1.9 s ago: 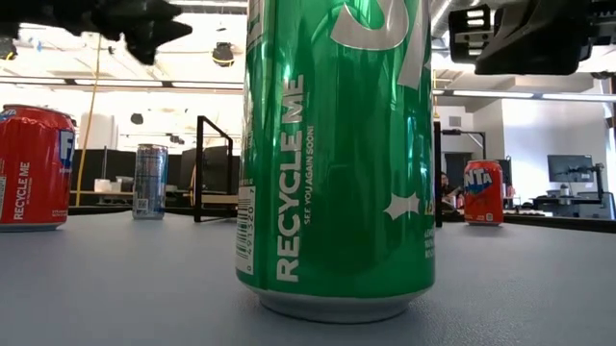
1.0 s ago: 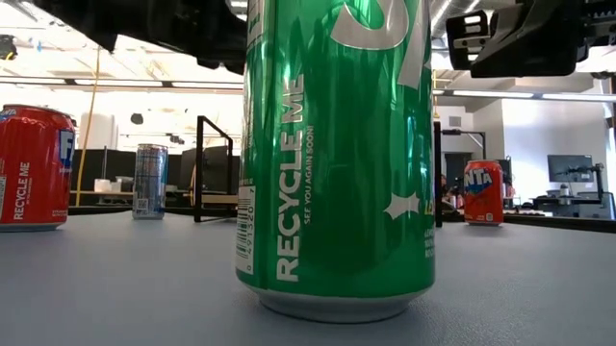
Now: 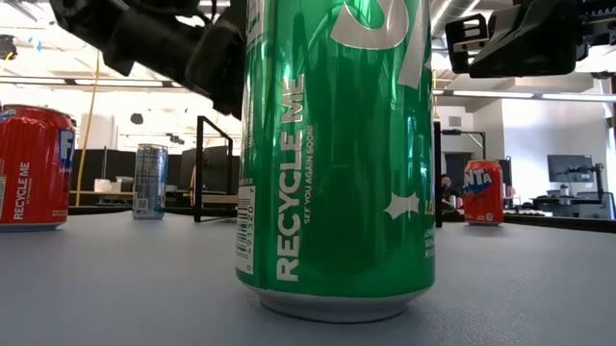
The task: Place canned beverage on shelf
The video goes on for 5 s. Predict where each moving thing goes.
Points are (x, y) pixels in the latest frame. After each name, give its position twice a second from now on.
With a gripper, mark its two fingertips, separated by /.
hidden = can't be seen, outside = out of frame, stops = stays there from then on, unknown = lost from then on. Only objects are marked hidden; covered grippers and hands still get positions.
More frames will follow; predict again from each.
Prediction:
robot's left gripper: (308, 126)/(308, 118) (312, 132)/(313, 126) (312, 125)/(314, 120) (306, 94)/(312, 86) (348, 65)/(356, 56) (389, 110)/(399, 104) (388, 135)/(399, 130) (386, 139)/(398, 135) (389, 139)/(401, 135) (395, 142)/(407, 140) (393, 141)/(406, 138)
robot's right gripper: (471, 70)/(471, 70) (471, 69)/(471, 69) (471, 70)/(471, 70) (465, 71)/(465, 71) (447, 49)/(447, 49) outside (474, 2)/(474, 2) stops

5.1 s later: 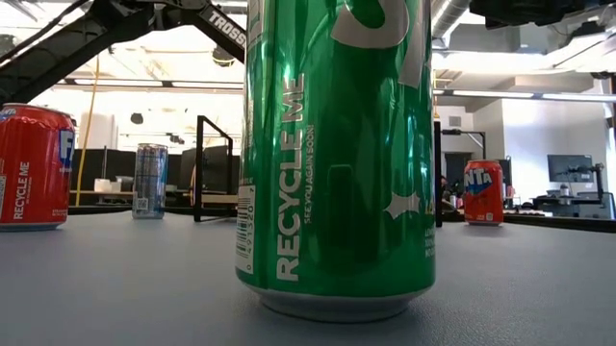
robot's left gripper: (393, 141)/(405, 139) (389, 143)/(403, 142) (389, 148)/(405, 147) (388, 147)/(403, 145) (387, 127)/(402, 123) (341, 92)/(355, 84) (299, 56)/(311, 46) (232, 57)/(246, 52) (168, 114)/(189, 116) (154, 146)/(174, 151) (145, 151)/(165, 156)
robot's right gripper: (471, 5)/(471, 5) (472, 5)/(472, 5) (472, 5)/(472, 5) (472, 5)/(472, 5) (472, 5)/(472, 5) (435, 3)/(435, 3) (386, 41)/(386, 41) (380, 92)/(380, 92) (382, 93)/(382, 93) (387, 99)/(387, 99) (389, 102)/(389, 102)

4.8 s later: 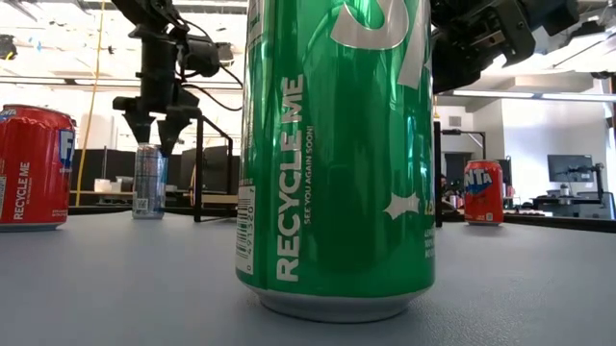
silver and blue Red Bull can: (150, 182) (149, 182) (133, 178) (142, 156) (170, 151) (199, 165) (200, 168) (193, 168) (187, 168) stops
robot's left gripper: (148, 150)/(168, 155) (147, 151)/(164, 156) (147, 151)/(158, 153) (140, 127)/(140, 122) (192, 107)/(176, 97) (218, 132)/(199, 128) (204, 139)/(181, 133) (201, 140)/(181, 133) (205, 143)/(185, 135) (208, 102)/(195, 90) (171, 95)/(194, 85)

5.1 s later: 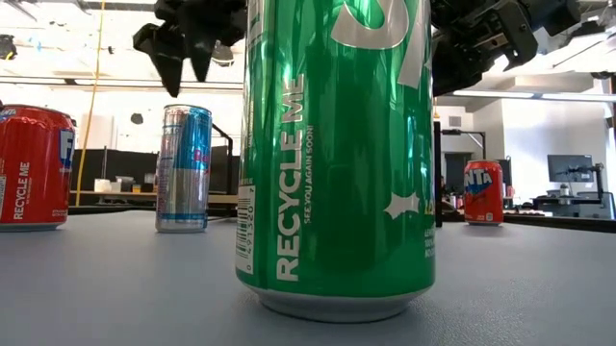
robot's left gripper: (179, 98)/(203, 84) (183, 99)/(210, 84) (180, 127)/(202, 121) (177, 126)/(179, 118) (202, 80)/(210, 60) (185, 91)/(207, 85) (178, 119)/(199, 115) (178, 136)/(199, 134) (184, 138)/(198, 135) (191, 138)/(192, 133) (196, 132)/(173, 126)

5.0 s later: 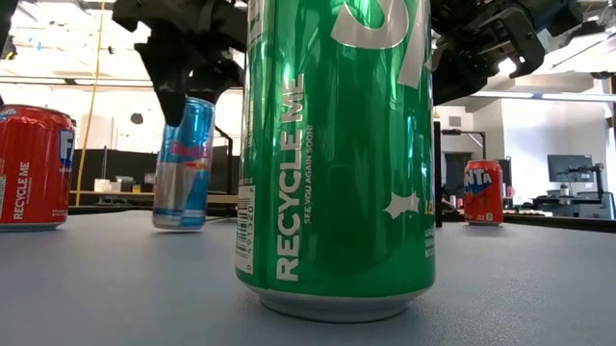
silver and blue Red Bull can: (185, 163) (183, 160) (189, 163) (191, 165) (193, 165) (195, 166) (197, 166) (200, 167) (203, 167) (208, 167) (210, 167)
robot's left gripper: (196, 132)/(173, 126) (198, 127)/(170, 119) (205, 127)/(180, 118) (208, 130)/(197, 119) (208, 132)/(206, 120) (210, 131)/(203, 121) (214, 129)/(196, 119) (212, 131)/(195, 118) (204, 133)/(203, 124) (211, 133)/(218, 115) (215, 134)/(231, 119)
robot's right gripper: (397, 113)/(397, 113) (415, 106)/(415, 106) (481, 53)/(481, 53) stops

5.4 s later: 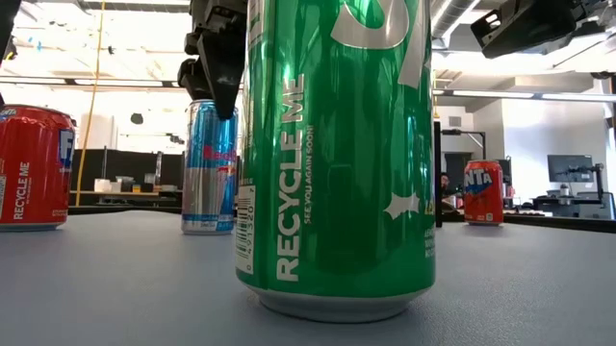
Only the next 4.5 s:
silver and blue Red Bull can: (210, 167) (207, 167) (205, 167) (207, 167) (208, 167) (209, 167) (211, 158) (224, 116) hidden hidden
robot's left gripper: (214, 132)/(227, 120) (214, 131)/(205, 120) (221, 131)/(204, 120) (217, 133)/(207, 116) (216, 136)/(222, 122) (216, 135)/(223, 124) (218, 133)/(218, 125) (230, 88)/(229, 76) (261, 80)/(264, 69) (294, 67)/(301, 55)
robot's right gripper: (485, 52)/(485, 52) (485, 52)/(485, 52) (485, 52)/(485, 52) (485, 52)/(485, 52) (485, 52)/(485, 52) (485, 52)/(485, 52) (487, 58)/(487, 58) (465, 75)/(465, 75) outside (471, 7)/(471, 7)

